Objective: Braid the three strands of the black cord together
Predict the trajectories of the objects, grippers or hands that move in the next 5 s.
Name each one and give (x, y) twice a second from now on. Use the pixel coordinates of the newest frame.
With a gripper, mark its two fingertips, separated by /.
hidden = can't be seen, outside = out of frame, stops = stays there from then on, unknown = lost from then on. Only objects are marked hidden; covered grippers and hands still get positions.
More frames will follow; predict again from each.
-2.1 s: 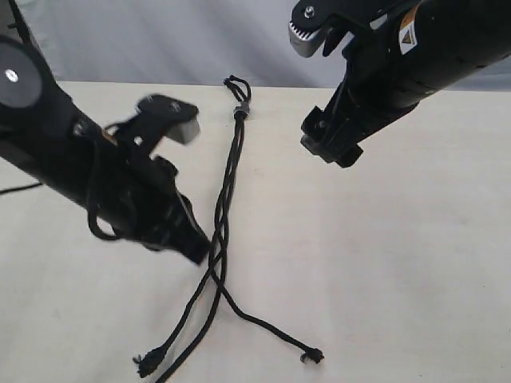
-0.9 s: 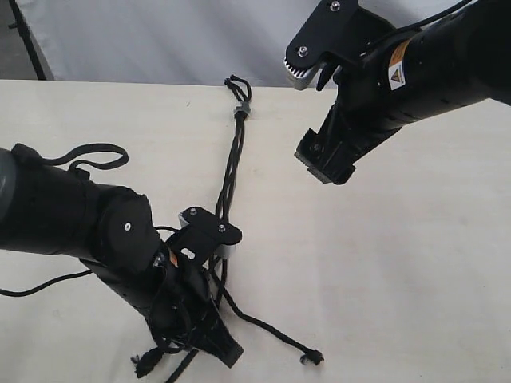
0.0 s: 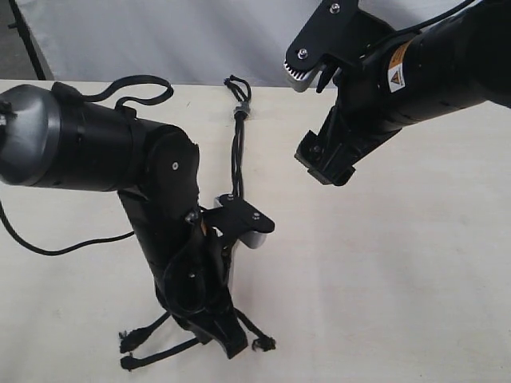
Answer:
robot's left gripper: (216, 346)/(217, 347) (175, 313)/(176, 315) (197, 334)/(197, 335) (232, 354)/(233, 356) (218, 333)/(239, 369) (181, 199)/(184, 203) (75, 91)/(76, 92) (58, 100)/(59, 101) (58, 100)/(59, 101) (0, 128)/(1, 128) outside
robot's right gripper: (301, 158)/(348, 90) (298, 154)/(345, 86) (298, 154)/(345, 86) (298, 154)/(345, 86) (299, 154)/(345, 86) (300, 150)/(347, 82) (312, 114)/(383, 41) (435, 86)/(444, 79) outside outside outside

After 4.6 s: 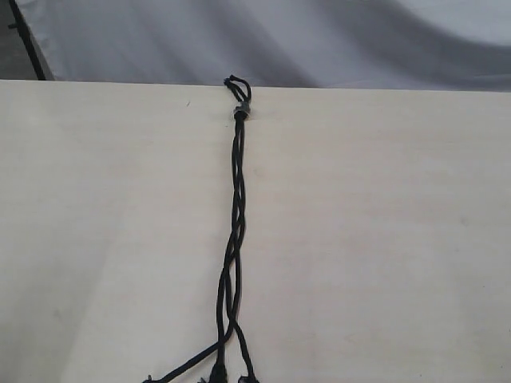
robot's right gripper: outside outside outside outside outside (447, 239)/(447, 238) outside outside outside stops

